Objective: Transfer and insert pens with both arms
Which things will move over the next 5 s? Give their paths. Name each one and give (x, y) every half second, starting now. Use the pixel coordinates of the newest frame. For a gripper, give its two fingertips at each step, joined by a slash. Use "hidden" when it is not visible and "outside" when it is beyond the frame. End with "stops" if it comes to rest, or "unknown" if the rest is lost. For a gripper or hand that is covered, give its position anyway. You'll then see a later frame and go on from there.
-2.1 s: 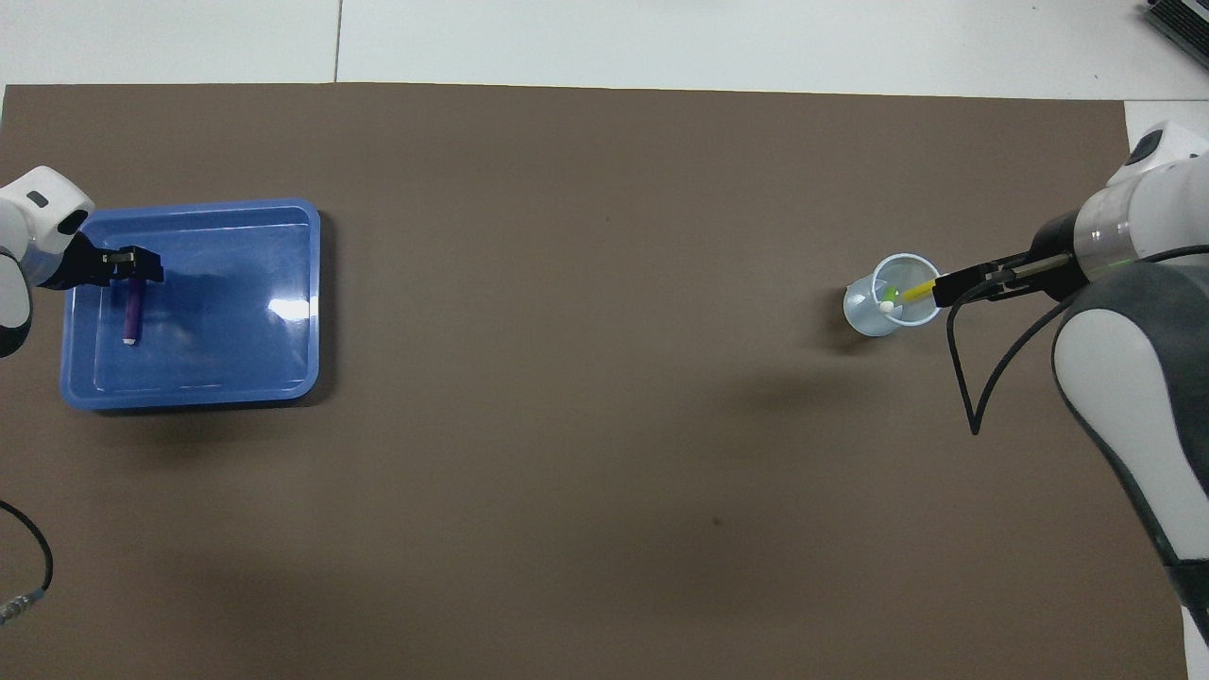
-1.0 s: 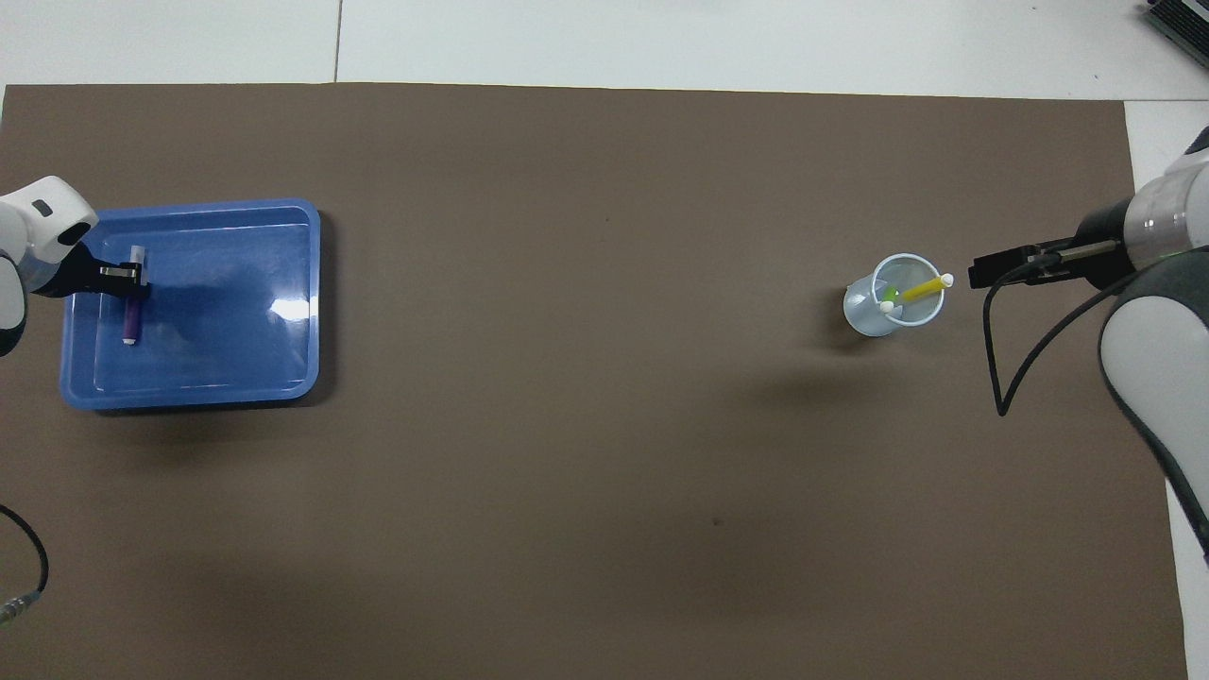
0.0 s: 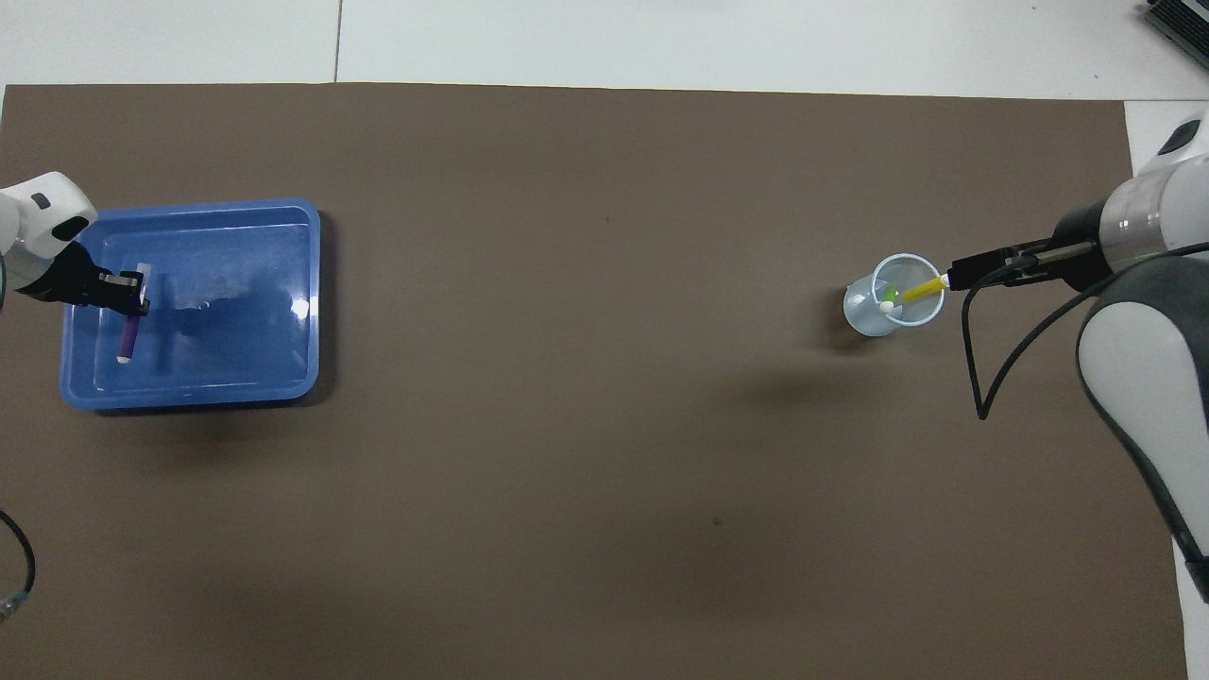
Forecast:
purple pen: (134, 314) (180, 318) (221, 323) (227, 332) (274, 340) (348, 337) (421, 317) (497, 313) (538, 308) (581, 315) (586, 315)
robot's left gripper: (141, 307)/(128, 307) (175, 311)/(162, 313) (232, 314)/(218, 318) (226, 327)/(213, 332) (286, 334)/(272, 339) (360, 329)/(349, 339) (425, 309)/(418, 321) (498, 304)/(493, 317) (536, 300)/(533, 314) (579, 308)/(576, 322) (577, 307)/(574, 321)
robot's right gripper: (1037, 267)/(955, 279) (1042, 260)/(959, 271) (1054, 259)/(971, 268) (1007, 271)/(934, 274) (946, 278)/(879, 271) (878, 290)/(817, 264) (764, 276)/(706, 231) (675, 319)/(610, 286) (670, 324)/(603, 307) (645, 325)/(593, 313) (639, 321)/(600, 312)

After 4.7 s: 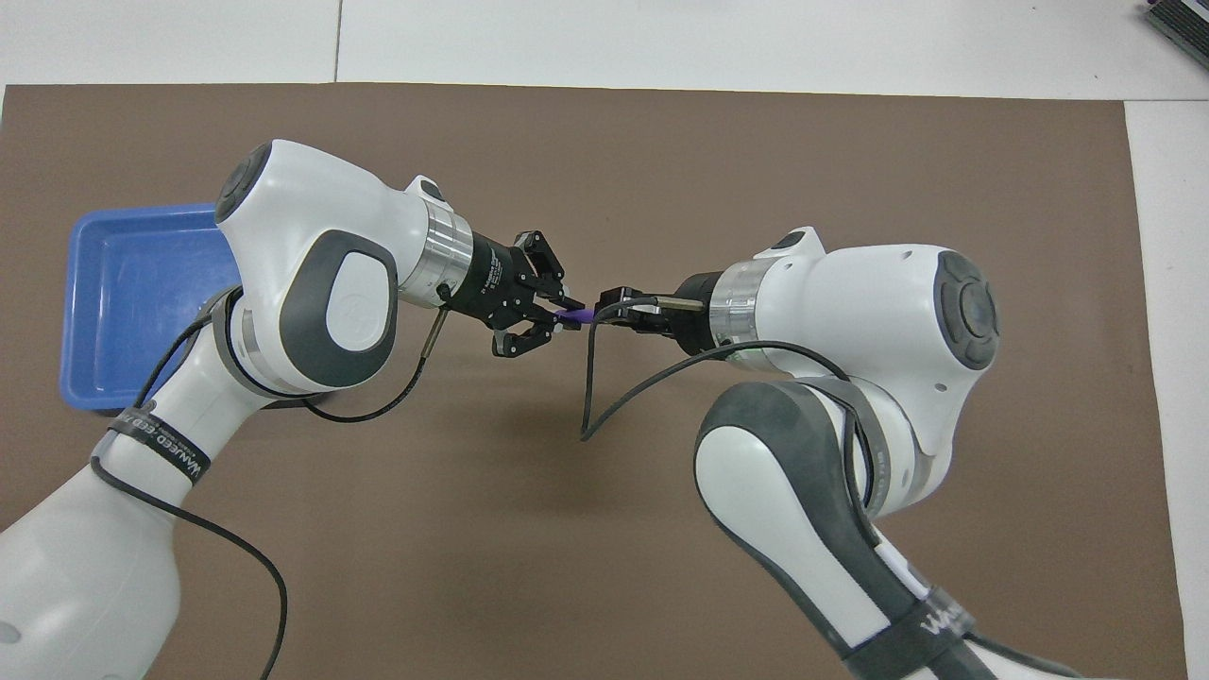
purple pen: (586, 315) (586, 315) (592, 318) (597, 319) (598, 319) (605, 306) (694, 283) (835, 271) (947, 270) (950, 271) (928, 274)
robot's left gripper: (577, 307)/(574, 321) (577, 307)/(575, 321) (584, 310)/(581, 324) (584, 310)/(582, 324) (585, 310)/(582, 325) (591, 295)/(583, 336) (563, 283)/(536, 359) (444, 280)/(380, 331) (363, 273)/(283, 275) (315, 263)/(228, 247) (268, 276)/(170, 261)
robot's right gripper: (639, 322)/(599, 313) (638, 317)/(600, 308) (633, 314)/(603, 306) (626, 311)/(607, 306) (620, 307)/(607, 304) (625, 296)/(613, 293) (708, 265)/(695, 263) (862, 246)/(848, 246) (984, 243)/(970, 246) (988, 239)/(974, 243) (948, 246)/(934, 249)

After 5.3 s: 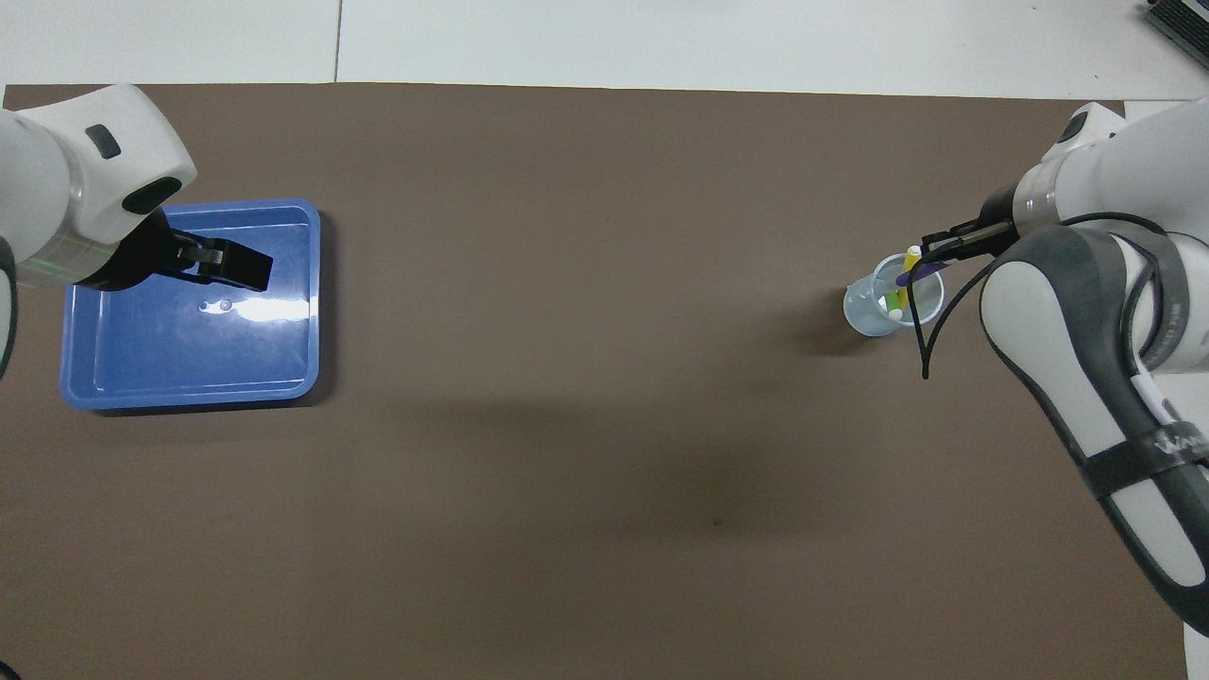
robot's left gripper: (256, 277)/(154, 261) (253, 282)/(150, 265) (253, 282)/(151, 266) (254, 283)/(151, 266) (254, 283)/(151, 266) (238, 279)/(134, 265) (159, 268)/(52, 266) stops
robot's right gripper: (939, 251)/(926, 254) (940, 255)/(915, 261) (970, 250)/(899, 265) (1024, 247)/(945, 265) (1092, 277)/(1004, 294) (1153, 282)/(1056, 299) (1179, 293)/(1079, 310) (1199, 317)/(1097, 332) (1204, 320)/(1101, 335) (1199, 330)/(1097, 346) (1192, 368)/(1090, 387)

